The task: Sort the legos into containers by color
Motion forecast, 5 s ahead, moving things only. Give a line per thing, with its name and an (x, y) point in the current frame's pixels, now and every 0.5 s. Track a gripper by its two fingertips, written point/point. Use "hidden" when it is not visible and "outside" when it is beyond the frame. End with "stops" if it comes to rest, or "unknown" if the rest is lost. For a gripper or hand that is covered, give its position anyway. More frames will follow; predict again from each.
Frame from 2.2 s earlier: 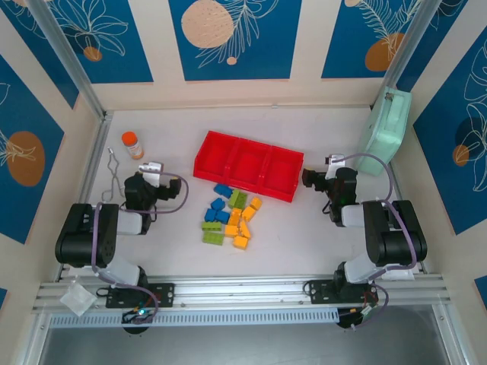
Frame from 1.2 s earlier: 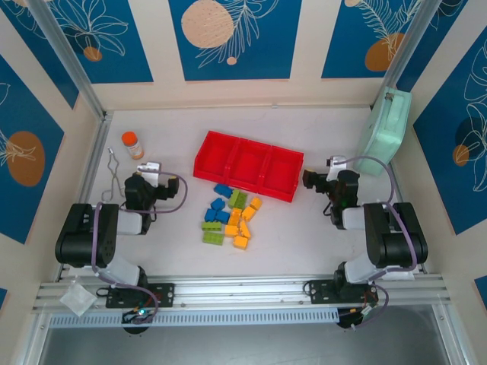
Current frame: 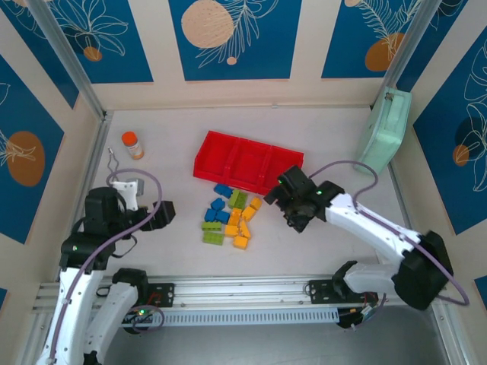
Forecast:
small yellow lego brick: (256, 203) (256, 203) (256, 203) hidden hidden hidden hidden hidden (284, 171) (281, 177) hidden
robot's left gripper: (148, 207)/(173, 205) (152, 210)/(176, 209) (153, 210)/(176, 209) (153, 210)/(176, 209) (153, 210)/(176, 209) (153, 210)/(176, 209) (156, 213)/(179, 209) (154, 214)/(178, 210) (160, 209)/(182, 211) (160, 203)/(182, 205) (160, 205)/(183, 207)
robot's right gripper: (272, 202)/(292, 220) (253, 194)/(273, 211) (248, 199)/(268, 213) (258, 203)/(271, 211) (265, 204)/(274, 209) (266, 206)/(277, 210) (269, 204)/(276, 206) (280, 168)/(287, 170) (279, 165)/(290, 168) (265, 166)/(287, 174) (251, 203)/(270, 214)

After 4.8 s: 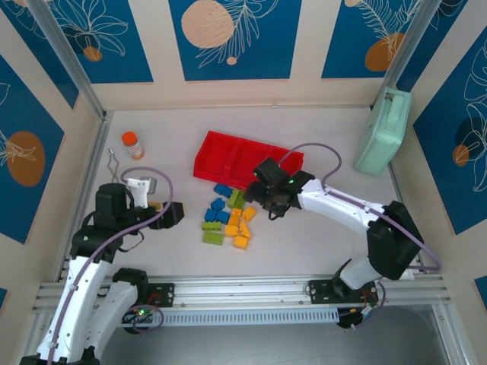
yellow lego brick: (249, 214) (249, 214) (251, 215) (262, 194) (277, 160) (279, 166) (277, 172) stops
sloped yellow lego brick: (244, 229) (244, 229) (244, 229) (244, 229) (244, 229) (244, 229) (244, 229) (244, 229) (244, 229) (247, 230) (253, 225)
robot's right gripper: (252, 197)/(272, 206) (248, 206)/(265, 217) (252, 212)/(264, 218) (251, 200)/(259, 202) (281, 157)/(289, 159) (277, 159)/(285, 161) (269, 156)/(287, 161) (250, 177)/(271, 178) (239, 222)/(254, 219) (243, 232)/(253, 228) (252, 229)/(257, 227)

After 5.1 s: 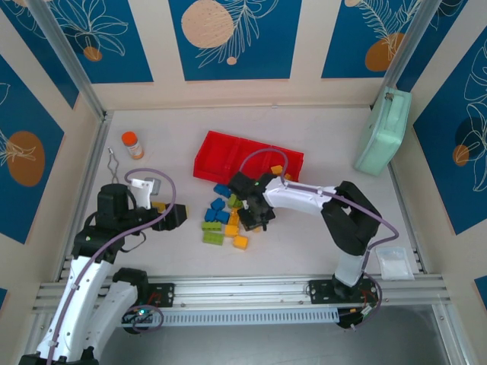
sloped yellow lego brick: (255, 224) (268, 187) (279, 157) hidden hidden hidden (281, 189) stops
robot's right gripper: (252, 226)/(257, 224) (268, 181)/(273, 182) (276, 156)/(281, 157) (277, 166)/(283, 167) (266, 165)/(285, 169) (243, 227)/(260, 206) (240, 250)/(247, 224) (239, 252)/(243, 235) (242, 244)/(243, 235) (273, 156)/(281, 153) (280, 163)/(288, 163)

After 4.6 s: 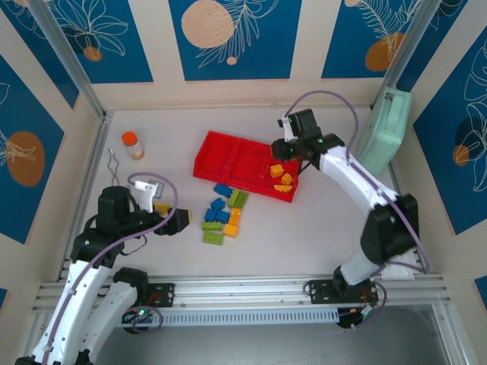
robot's left gripper: (171, 207)/(191, 212) (171, 207)/(191, 212) (171, 207)/(191, 212) (179, 215)/(201, 220) (218, 225)/(240, 234) (227, 221)/(248, 229) (224, 221)/(243, 228) (223, 223)/(240, 228) (226, 231)/(241, 236) (229, 232)/(239, 236) (231, 204)/(242, 207)
robot's right gripper: (277, 151)/(285, 149) (281, 162)/(289, 162) (276, 154)/(298, 154) (273, 174)/(298, 174) (293, 186)/(318, 189) (296, 191)/(320, 194) stops

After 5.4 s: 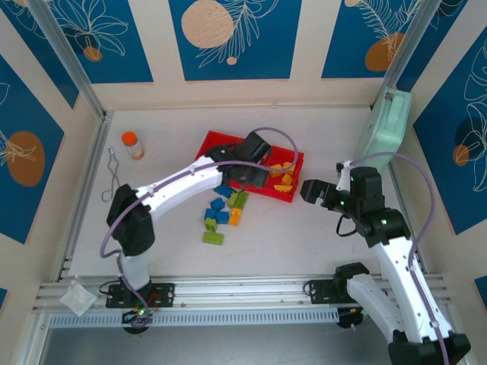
robot's left gripper: (250, 174)/(261, 178) (272, 173)/(282, 176) (273, 170)/(289, 175) (252, 174)/(276, 182) (207, 207)/(231, 213) (196, 221)/(218, 225) (202, 220)/(218, 222) (202, 221)/(215, 223) (206, 221)/(215, 222) (212, 197)/(220, 198) (245, 155)/(253, 157)
robot's right gripper: (306, 186)/(331, 193) (321, 192)/(346, 199) (318, 196)/(343, 202) (318, 195)/(343, 202) (315, 196)/(341, 203) stops

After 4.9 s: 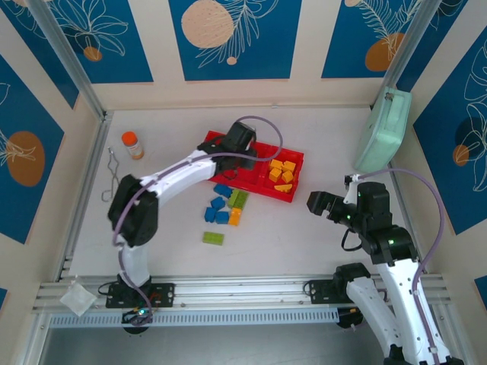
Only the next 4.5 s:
robot's left gripper: (243, 155)/(250, 157) (244, 151)/(260, 156) (216, 158)/(243, 164) (196, 216)/(223, 221) (200, 235)/(225, 239) (204, 239)/(224, 242) (206, 237)/(220, 239) (214, 179)/(230, 182) (236, 153)/(250, 157) (243, 157)/(256, 160)

